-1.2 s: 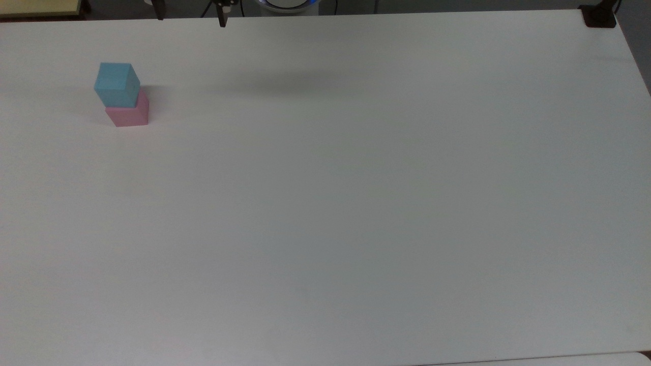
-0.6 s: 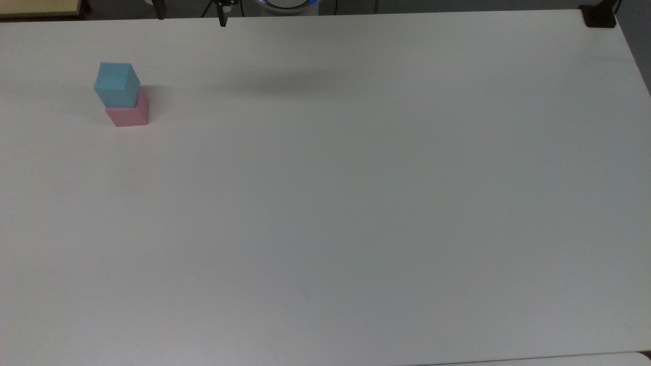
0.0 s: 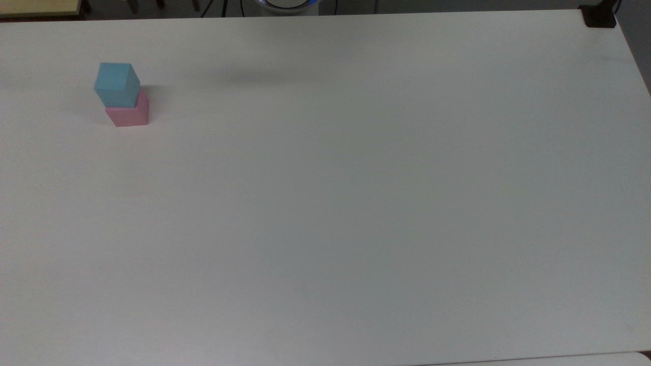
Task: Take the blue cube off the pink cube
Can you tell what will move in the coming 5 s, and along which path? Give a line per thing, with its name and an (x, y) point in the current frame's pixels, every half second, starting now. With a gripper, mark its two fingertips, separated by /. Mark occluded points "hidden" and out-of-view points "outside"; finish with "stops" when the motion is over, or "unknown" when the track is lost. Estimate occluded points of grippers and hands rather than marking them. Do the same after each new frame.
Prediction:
blue cube: (117, 85) (117, 85) (117, 85) (117, 85) (118, 84) (122, 80) (171, 60) (258, 83) (269, 122) (275, 132) (278, 132)
black two-finger gripper: (134, 12)/(197, 10) (80, 0)/(141, 2) (73, 39)/(129, 38) (82, 62)/(133, 62) (90, 74)/(135, 75) (103, 72)/(138, 77) (152, 51)/(189, 55) (240, 76)/(274, 78) (252, 116)/(285, 117) (253, 127)/(292, 125) (231, 93)/(282, 95)

